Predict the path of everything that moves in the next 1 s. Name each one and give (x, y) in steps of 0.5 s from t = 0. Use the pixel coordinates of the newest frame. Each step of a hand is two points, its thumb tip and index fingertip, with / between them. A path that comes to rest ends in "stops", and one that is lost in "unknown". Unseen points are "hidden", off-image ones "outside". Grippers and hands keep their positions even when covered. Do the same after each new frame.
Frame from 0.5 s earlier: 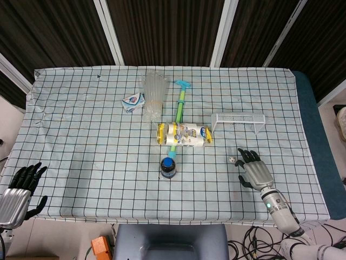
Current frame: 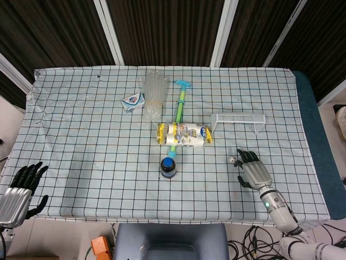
miniature soccer ball: (232, 160) (221, 136) hidden
right hand: (239, 177)/(235, 166) (249, 163)/(249, 139) (275, 174)/(277, 147)

